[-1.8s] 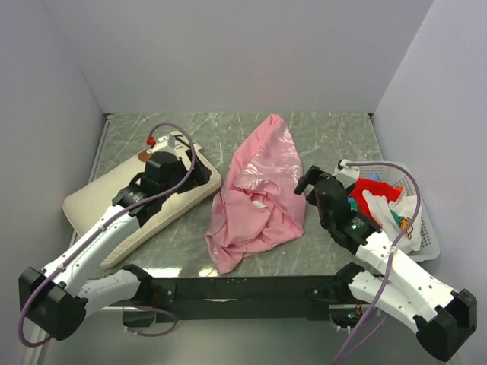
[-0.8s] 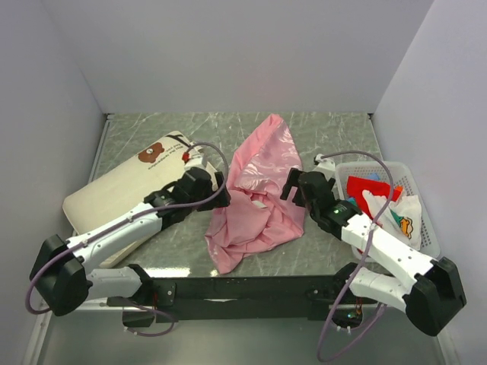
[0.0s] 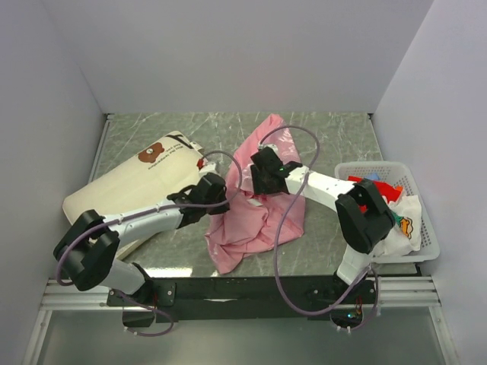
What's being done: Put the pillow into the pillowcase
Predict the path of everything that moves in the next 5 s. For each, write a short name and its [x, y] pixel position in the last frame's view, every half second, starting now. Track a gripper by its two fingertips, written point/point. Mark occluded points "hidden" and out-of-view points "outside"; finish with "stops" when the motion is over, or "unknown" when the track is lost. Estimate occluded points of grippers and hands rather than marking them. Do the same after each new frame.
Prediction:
pink satin pillowcase: [258, 198] [255, 199] [254, 196] [253, 191] [256, 192] [259, 194] [262, 196] [267, 193] [272, 189] stops
robot's left gripper: [227, 204]/[228, 204] [201, 189]/[201, 189] [178, 175]/[179, 175] [191, 175]/[192, 175] [197, 174]/[199, 173] [200, 169]/[221, 164] [212, 215]/[234, 217] [211, 222]/[211, 222] [189, 203]/[213, 199] [161, 145]/[185, 133] [185, 155]/[186, 155]
robot's right gripper: [259, 190]/[274, 188] [318, 171]/[318, 171] [325, 188]/[325, 188] [319, 149]/[319, 149] [323, 150]/[338, 159] [279, 147]/[302, 151] [253, 169]/[273, 167] [274, 159]/[274, 159] [295, 151]/[298, 153] [265, 145]/[283, 149] [254, 180]/[273, 180]

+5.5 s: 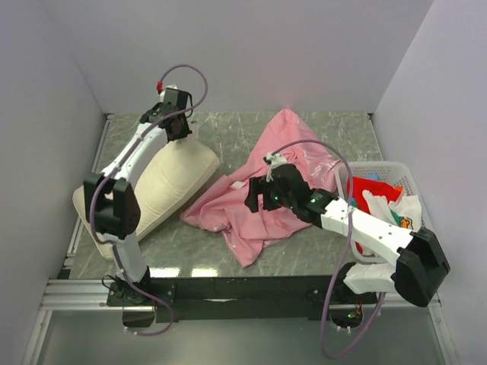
cream pillow with bear print: [144, 191] [141, 191] [139, 192] [138, 193] [139, 197] [140, 200] [141, 202] [141, 203] [141, 203] [141, 206] [139, 212]
pink satin pillowcase: [272, 190] [272, 190] [272, 190] [272, 190] [271, 187] [269, 181] [267, 177] [267, 177] [267, 177] [265, 183] [260, 194]
robot's left gripper: [181, 134]/[181, 134] [167, 128]/[167, 128] [147, 136]/[147, 136] [149, 139]/[149, 139] [151, 143]/[151, 143] [155, 147]/[155, 147] [158, 151]/[158, 151] [158, 151]/[158, 151] [157, 151]/[157, 151] [162, 152]/[162, 152] [174, 163]/[174, 163]
robot's right gripper: [245, 202]/[265, 197] [233, 215]/[245, 209] [215, 212]/[226, 204] [201, 227]/[216, 214] [203, 217]/[203, 217] [195, 161]/[206, 160] [231, 165]/[253, 164] [215, 212]/[228, 206] [214, 231]/[223, 227] [213, 248]/[213, 248] [218, 270]/[230, 259]

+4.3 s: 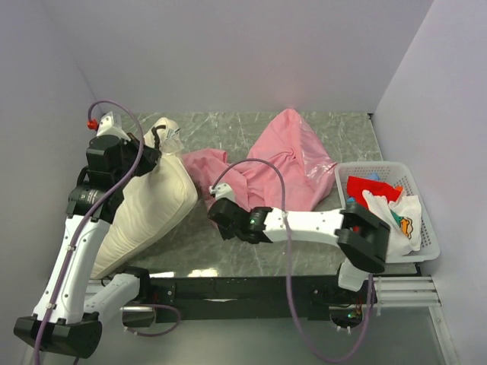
cream pillow with bear print: [142, 203] [139, 209] [139, 215] [145, 220] [146, 221] [146, 221] [144, 220] [150, 217] [167, 215] [170, 216] [179, 210]
pink satin pillowcase: [266, 178] [262, 190] [259, 199] [259, 200] [259, 200] [259, 200] [258, 200] [258, 200] [260, 200] [262, 198] [268, 195]
robot's left gripper: [158, 151]/[158, 151] [170, 155]/[170, 155] [182, 175]/[182, 175] [197, 186]/[197, 186] [197, 191]/[197, 191] [197, 191]/[197, 191] [194, 189]/[194, 189] [192, 180]/[192, 180] [218, 194]/[218, 194] [225, 194]/[225, 194] [228, 178]/[228, 178]
robot's right gripper: [223, 227]/[223, 227] [216, 282]/[226, 272] [240, 206]/[255, 203] [231, 196]/[245, 193] [239, 196]/[239, 196] [258, 176]/[258, 176] [247, 178]/[258, 177] [240, 188]/[242, 188] [248, 182]/[248, 182] [246, 167]/[246, 167] [247, 191]/[247, 191]

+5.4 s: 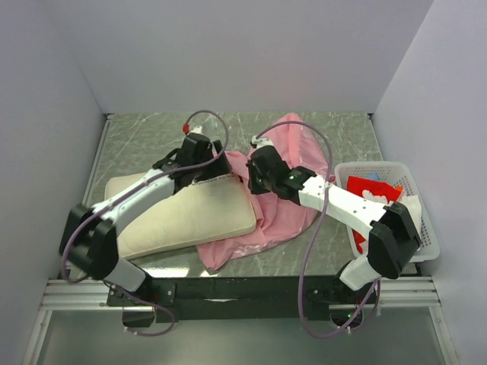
cream pillow with bear print: [179, 210] [179, 210] [179, 210] [185, 206] [193, 201] [196, 199] [196, 199] [196, 199] [200, 193] [206, 196] [211, 203]
pink satin pillowcase: [268, 195] [268, 194] [268, 193] [272, 185] [278, 181] [279, 180] [279, 180] [280, 179] [282, 177] [285, 189] [290, 207]
robot's left gripper: [212, 174]/[231, 168] [212, 216]/[237, 220] [226, 218]/[228, 219] [229, 206]/[229, 206] [246, 203]/[246, 203] [204, 197]/[227, 190] [157, 215]/[180, 200] [137, 232]/[154, 208] [159, 211]/[159, 211] [168, 185]/[168, 185] [170, 208]/[170, 207]
robot's right gripper: [249, 186]/[251, 185] [257, 199]/[272, 197] [253, 215]/[260, 214] [257, 211]/[257, 211] [249, 215]/[249, 215] [254, 221]/[261, 220] [234, 243]/[245, 236] [224, 253]/[238, 243] [230, 243]/[231, 243] [191, 253]/[191, 253] [214, 223]/[233, 214]

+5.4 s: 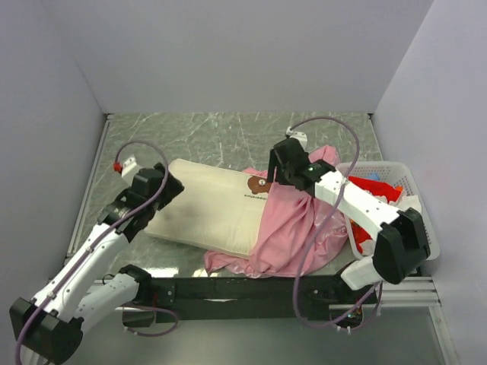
cream pillow with bear print: [215, 208] [215, 208] [211, 200] [212, 193] [214, 193] [215, 193] [215, 190] [213, 181] [215, 172] stops
pink satin pillowcase: [293, 221] [292, 221] [287, 205] [285, 190] [286, 188] [287, 188] [286, 184] [286, 180] [287, 177] stops
robot's left gripper: [159, 199]/[179, 183] [168, 196]/[184, 188] [174, 189]/[174, 189] [168, 181]/[174, 176] [199, 184]/[225, 185] [230, 208]/[251, 224] [244, 204]/[244, 204] [241, 188]/[241, 188] [240, 179]/[240, 179] [244, 179]/[244, 179] [247, 179]/[247, 179]
robot's right gripper: [270, 176]/[289, 177] [273, 184]/[277, 184] [237, 157]/[237, 157] [231, 158]/[252, 153] [270, 197]/[291, 197] [271, 221]/[289, 223] [273, 223]/[288, 224] [272, 209]/[272, 209] [271, 236]/[276, 236] [238, 220]/[252, 217] [220, 228]/[237, 221]

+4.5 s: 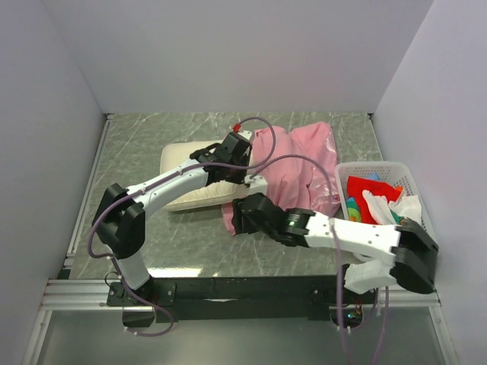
cream pillow with bear print: [217, 173] [217, 174] [216, 180] [218, 188] [219, 192] [220, 194] stops
pink satin pillowcase: [288, 177] [290, 176] [291, 178] [291, 180] [289, 183] [288, 184] [288, 184] [286, 181] [275, 166] [280, 175] [282, 179]
robot's left gripper: [244, 179]/[244, 179] [247, 179]/[247, 179] [251, 176]/[251, 176] [257, 188]/[257, 188] [247, 186]/[265, 187] [166, 188]/[185, 172] [178, 196]/[192, 183] [189, 187]/[189, 187] stops
robot's right gripper: [233, 221]/[248, 217] [220, 229]/[236, 223] [224, 233]/[224, 233] [211, 250]/[219, 245] [246, 205]/[263, 204] [247, 148]/[262, 147] [252, 149]/[264, 146] [242, 140]/[242, 140] [219, 151]/[222, 150] [244, 151]/[266, 145] [249, 154]/[270, 150]

